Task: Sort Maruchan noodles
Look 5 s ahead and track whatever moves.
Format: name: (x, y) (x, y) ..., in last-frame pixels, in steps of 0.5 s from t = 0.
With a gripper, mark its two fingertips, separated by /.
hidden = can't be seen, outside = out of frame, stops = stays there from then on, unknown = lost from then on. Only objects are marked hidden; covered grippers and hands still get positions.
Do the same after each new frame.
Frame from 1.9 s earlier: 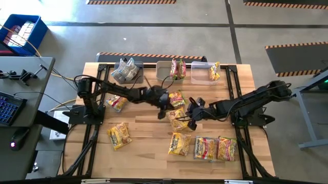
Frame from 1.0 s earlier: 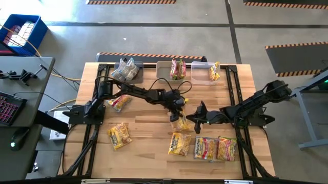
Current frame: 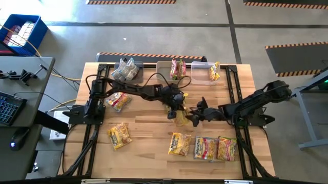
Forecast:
yellow noodle packet: (179, 116) (179, 113) (179, 112) (179, 111) (182, 105) (197, 76) (203, 70) (207, 70) (210, 72) stops
robot's left gripper: (184, 110)/(184, 110) (185, 109)/(185, 109) (185, 108)/(185, 108) (186, 105)/(186, 105) (173, 96)/(173, 97) (164, 99)/(164, 100) stops
robot's right gripper: (185, 116)/(189, 113) (183, 112)/(186, 108) (180, 116)/(182, 111) (180, 115)/(181, 112) (180, 111)/(181, 109) (196, 81)/(198, 80) (208, 70)/(211, 69) (209, 72)/(212, 71) (206, 72)/(209, 71) (205, 73)/(209, 72) (208, 72)/(214, 70)

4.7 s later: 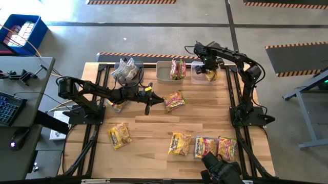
pink and green noodle packet: (227, 149) (227, 149) (227, 149) (227, 149) (227, 149) (227, 149) (222, 139) (217, 128) (195, 117) (184, 123) (185, 124)
robot's left gripper: (164, 101)/(164, 101) (164, 101)/(164, 102) (164, 101)/(164, 102) (164, 101)/(164, 102) (165, 100)/(165, 101) (165, 100)/(165, 101) (165, 100)/(165, 101) (165, 100)/(165, 100) (165, 99)/(165, 100) (171, 105)/(171, 105) (175, 115)/(175, 118)
robot's right gripper: (206, 73)/(212, 72) (209, 70)/(214, 68) (207, 70)/(210, 68) (209, 105)/(209, 105) (216, 140)/(216, 140) (227, 156)/(227, 156) (227, 145)/(227, 145) (218, 125)/(218, 125) (197, 118)/(197, 118) (186, 123)/(186, 123) (194, 125)/(194, 125)

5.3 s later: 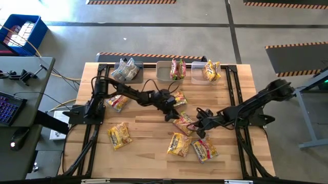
pink and green noodle packet: (185, 124) (184, 124) (184, 125) (184, 125) (184, 123) (184, 122) (184, 121) (182, 114) (179, 107) (175, 92) (171, 76)
robot's left gripper: (179, 115)/(179, 119) (181, 115)/(182, 118) (180, 118)/(180, 118) (182, 118)/(182, 118) (183, 117)/(183, 117) (184, 115)/(184, 115) (185, 114)/(185, 114) (185, 107)/(185, 107) (170, 93)/(170, 94) (163, 93)/(163, 93) (162, 95)/(162, 95)
robot's right gripper: (194, 125)/(194, 125) (191, 126)/(191, 126) (191, 125)/(191, 125) (193, 123)/(195, 120) (191, 121)/(192, 117) (189, 121)/(191, 117) (186, 124)/(187, 120) (185, 121)/(186, 119) (182, 109)/(182, 108) (176, 78)/(177, 78) (170, 71)/(171, 71)

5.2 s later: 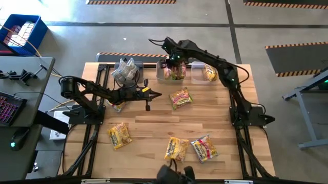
noodle packet in clear bag: (118, 101) (118, 101) (118, 101) (118, 101) (118, 101) (118, 101) (118, 101) (118, 101) (124, 102) (139, 107) (146, 109)
robot's left gripper: (162, 95)/(162, 95) (162, 95)/(162, 95) (162, 95)/(162, 95) (162, 95)/(162, 95) (162, 95)/(162, 95) (161, 96)/(161, 96) (157, 98)/(157, 98) (127, 93)/(127, 93) (120, 97)/(120, 97) (144, 104)/(144, 104) (139, 106)/(140, 107)
robot's right gripper: (169, 68)/(171, 67) (170, 70)/(172, 69) (170, 69)/(171, 69) (167, 68)/(172, 67) (172, 65)/(175, 63) (164, 69)/(164, 69) (173, 79)/(173, 79) (184, 82)/(184, 82) (184, 83)/(184, 83) (184, 79)/(184, 79) (184, 78)/(184, 78)

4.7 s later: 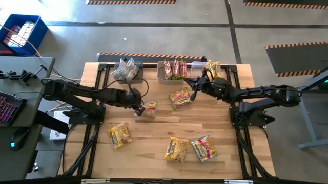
noodle packet in clear bag: (146, 109) (146, 109) (146, 109) (146, 109) (146, 109) (146, 109) (147, 110) (150, 112) (152, 111) (154, 110) (156, 110)
robot's left gripper: (139, 103)/(139, 103) (137, 106)/(140, 107) (133, 102)/(137, 105) (128, 103)/(130, 106) (137, 102)/(137, 103) (136, 103)/(139, 105) (139, 102)/(142, 104) (146, 104)/(147, 106) (151, 103)/(151, 103) stops
robot's right gripper: (184, 79)/(184, 79) (183, 79)/(183, 79) (183, 79)/(183, 79) (183, 79)/(183, 79) (183, 80)/(183, 80) (183, 80)/(183, 80) (183, 80)/(183, 80) (183, 80)/(183, 80) (182, 83)/(182, 83) (179, 89)/(180, 86) (170, 96)/(171, 90)

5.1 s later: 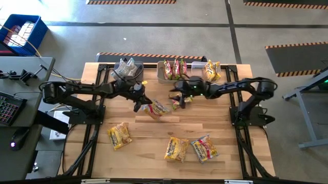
noodle packet in clear bag: (156, 109) (156, 110) (156, 108) (156, 105) (156, 101) (156, 97) (154, 97) (151, 96) (147, 100) (141, 112) (141, 113)
robot's left gripper: (152, 103)/(152, 103) (153, 103)/(153, 103) (153, 100)/(153, 100) (154, 97)/(154, 97) (154, 93)/(154, 93) (153, 89)/(153, 89) (153, 89)/(153, 89) (148, 86)/(148, 87) (144, 93)/(146, 96) (145, 112)/(147, 114) (133, 127)/(137, 126)
robot's right gripper: (169, 98)/(169, 92) (165, 110)/(164, 104) (165, 110)/(163, 104) (165, 112)/(163, 105) (163, 109)/(162, 103) (163, 106)/(162, 100) (162, 104)/(161, 101) (160, 101)/(160, 101) (157, 103)/(157, 103) stops

